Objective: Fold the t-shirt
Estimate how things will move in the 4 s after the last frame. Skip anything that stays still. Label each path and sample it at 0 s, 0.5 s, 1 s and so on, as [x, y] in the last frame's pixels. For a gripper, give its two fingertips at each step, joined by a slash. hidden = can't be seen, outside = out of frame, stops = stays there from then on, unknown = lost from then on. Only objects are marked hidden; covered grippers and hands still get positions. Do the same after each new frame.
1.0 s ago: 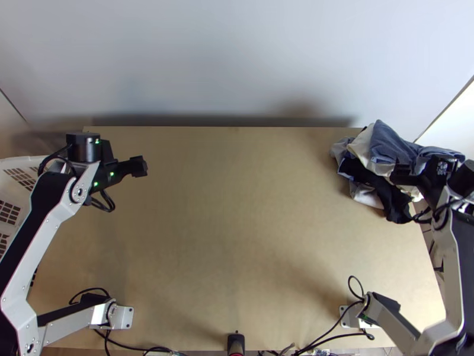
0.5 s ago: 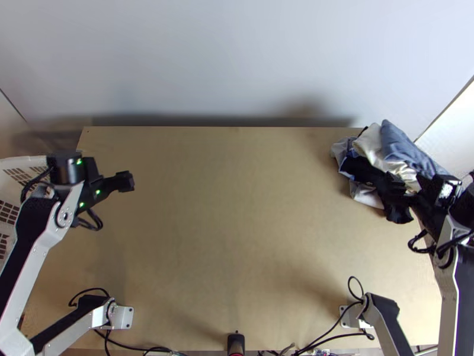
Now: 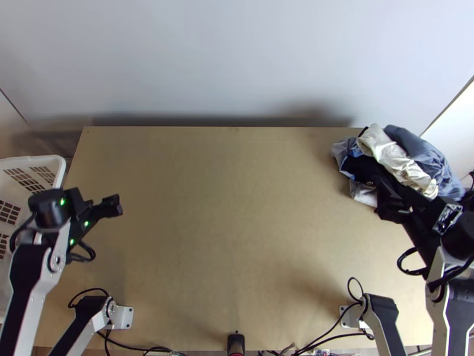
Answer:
robot's left gripper: [93, 202]/[120, 196] [84, 213]/[112, 209] [86, 222]/[113, 218] [96, 227]/[121, 223] [109, 233]/[130, 228] [122, 244]/[136, 234] [124, 248]/[137, 236] stops
robot's right gripper: [377, 179]/[406, 185] [380, 195]/[407, 200] [367, 213]/[392, 214] [339, 226]/[361, 221] [328, 232]/[350, 230] [332, 230]/[352, 232] [346, 234]/[359, 249] [359, 236]/[368, 256] [359, 237]/[369, 257]

